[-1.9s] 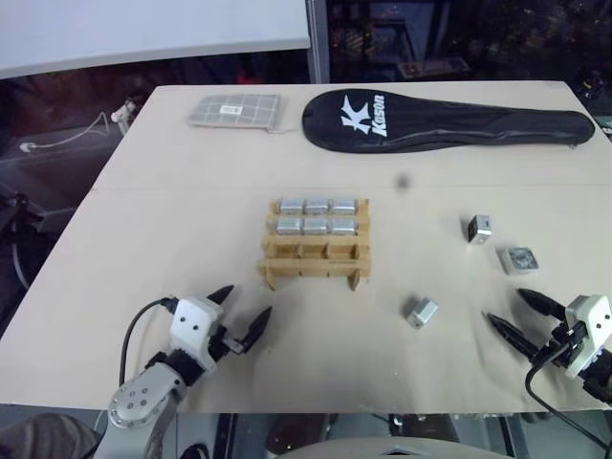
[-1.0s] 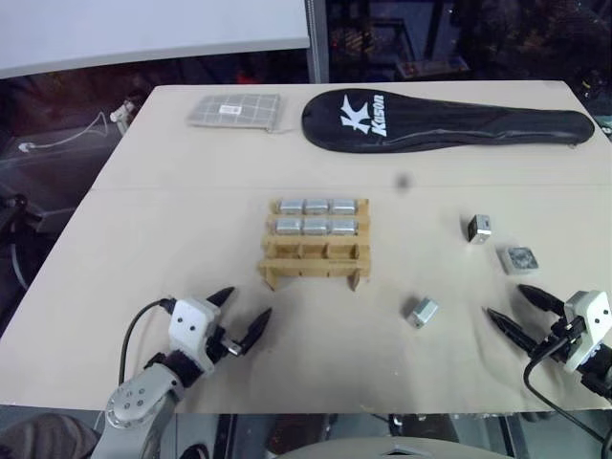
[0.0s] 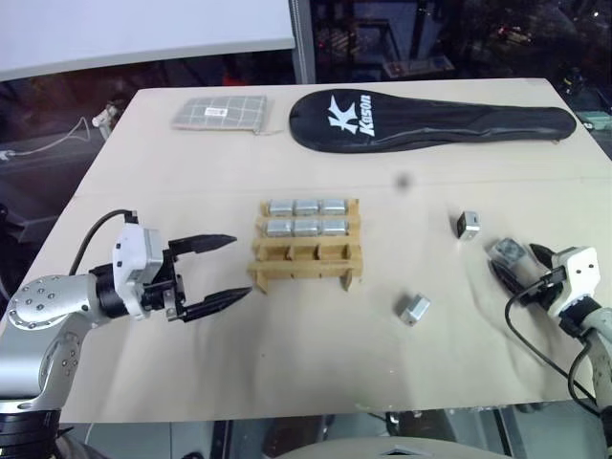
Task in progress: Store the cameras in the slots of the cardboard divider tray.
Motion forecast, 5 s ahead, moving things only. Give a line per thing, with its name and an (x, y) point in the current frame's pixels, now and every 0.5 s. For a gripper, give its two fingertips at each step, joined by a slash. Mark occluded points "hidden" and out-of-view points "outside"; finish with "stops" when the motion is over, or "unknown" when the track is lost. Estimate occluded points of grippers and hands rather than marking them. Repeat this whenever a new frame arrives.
small silver cube camera: (506, 253) (501, 253) (404, 233) (306, 213) (300, 221) (298, 221) (271, 220) (256, 231) (262, 242) (264, 239) (266, 236)
silver cube camera with black face: (468, 225) (466, 225) (459, 223) (453, 221) (449, 219) (448, 218) (457, 222) stops
small silver cube camera: (414, 310) (412, 310) (409, 309) (405, 309) (402, 309) (400, 308) (406, 309) (405, 304) stops
left gripper: (237, 239)/(252, 288) (238, 246)/(254, 294) (267, 219)/(284, 259) (295, 192)/(314, 224) (297, 204)/(302, 219) (297, 207)/(299, 216) (272, 212)/(277, 223) (256, 221)/(264, 236) (261, 229)/(267, 247) (263, 227)/(269, 244) (265, 224)/(271, 241)
right gripper: (491, 260)/(529, 244) (485, 256)/(512, 244) (395, 244)/(405, 217) (306, 231)/(298, 190) (301, 238)/(292, 197) (294, 240)/(293, 186) (410, 257)/(424, 202) (468, 299)/(471, 251) (471, 305)/(473, 256) (470, 301)/(472, 251) (469, 297)/(471, 246)

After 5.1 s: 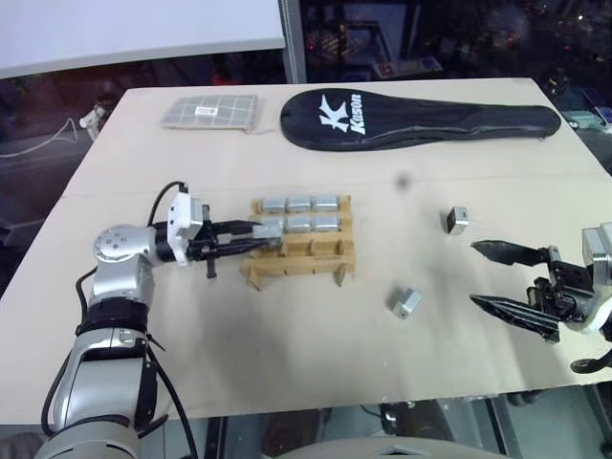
small silver cube camera: (267, 235) (268, 244) (271, 247) (265, 248) (264, 248) (263, 249) (257, 251) (255, 251) (248, 254) stops
silver cube camera with black face: (457, 220) (457, 220) (459, 221) (456, 219) (455, 219) (455, 218) (449, 216) (438, 203) (318, 218) (312, 335) (311, 342)
small silver cube camera: (406, 303) (406, 303) (407, 303) (405, 303) (404, 303) (404, 303) (400, 301) (398, 301) stops
left gripper: (265, 224)/(272, 241) (266, 233)/(273, 251) (272, 234)/(275, 254) (252, 224)/(249, 266) (240, 222)/(241, 271) (232, 217)/(240, 269) (229, 216)/(236, 269) (226, 212)/(233, 266) (208, 209)/(219, 261) (176, 228)/(191, 278) (181, 222)/(195, 273)
right gripper: (469, 296)/(471, 245) (470, 303)/(471, 250) (471, 307)/(472, 252) (466, 310)/(469, 256) (447, 265)/(469, 233) (429, 215)/(471, 208) (439, 216)/(461, 209) (427, 205)/(448, 196) (329, 178)/(333, 168) (292, 210)/(291, 198) (346, 292)/(342, 240)

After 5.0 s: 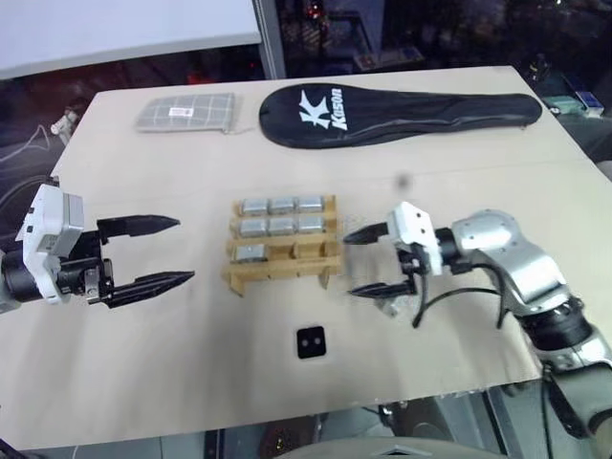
silver cube camera with black face: (311, 342) (310, 341) (307, 341) (307, 340) (305, 340) (305, 341) (304, 341) (304, 342) (304, 342) (302, 339) (299, 337)
small silver cube camera: (393, 302) (393, 301) (392, 300) (384, 299) (291, 226) (273, 228) (274, 247) stops
left gripper: (181, 222)/(195, 273) (192, 228)/(203, 281) (204, 236)/(211, 291) (212, 231)/(216, 289) (188, 226)/(198, 278) (178, 224)/(188, 277) (170, 226)/(179, 280) (167, 232)/(175, 285) (172, 231)/(177, 284) (168, 240)/(171, 293) (156, 245)/(159, 299)
right gripper: (346, 292)/(342, 240) (384, 302)/(371, 258) (394, 306)/(374, 273) (390, 305)/(378, 290) (295, 233)/(292, 212) (274, 235)/(274, 213) (275, 253)/(275, 232) (281, 263)/(278, 232) (299, 295)/(290, 243) (310, 350)/(303, 298) (303, 355)/(299, 319)

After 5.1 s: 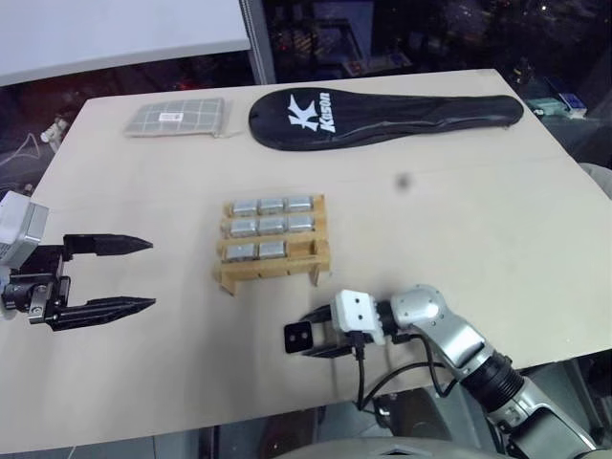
silver cube camera with black face: (298, 337) (314, 258) (300, 227) (288, 208) (292, 216) (293, 232) (304, 232) (308, 239) (309, 243) (309, 251) (306, 251)
left gripper: (153, 246)/(156, 300) (219, 208)/(228, 251) (261, 195)/(269, 227) (288, 188)/(294, 208) (289, 200)/(296, 212) (291, 218)/(298, 236) (302, 219)/(310, 235) (306, 225)/(314, 244) (301, 226)/(306, 256) (283, 227)/(286, 272) (234, 223)/(240, 273)
right gripper: (301, 354)/(297, 321) (319, 274)/(314, 239) (309, 242)/(301, 206) (298, 224)/(289, 188) (317, 240)/(313, 195) (415, 285)/(427, 231) (440, 295)/(452, 245) (447, 289)/(461, 241) (448, 289)/(461, 242) (441, 288)/(453, 240) (386, 269)/(396, 219)

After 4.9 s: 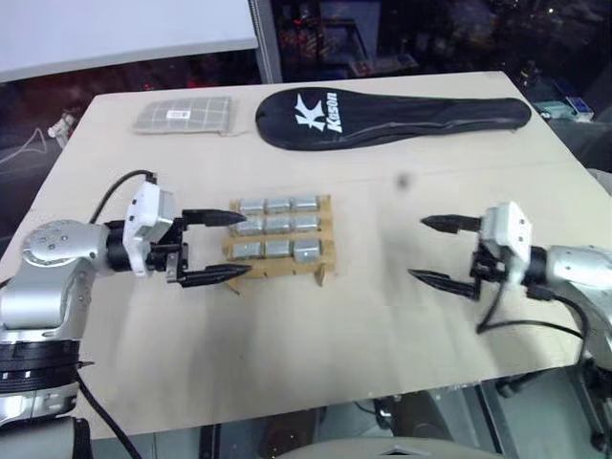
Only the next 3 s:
left gripper: (247, 219)/(252, 268) (182, 237)/(189, 292) (171, 240)/(179, 296) (174, 242)/(182, 298) (174, 243)/(181, 298) (176, 244)/(182, 300) (184, 244)/(193, 298)
right gripper: (407, 271)/(420, 220) (300, 265)/(300, 214) (304, 268)/(298, 220) (300, 261)/(296, 237) (300, 253)/(297, 230) (297, 265)/(295, 222) (318, 259)/(319, 211)

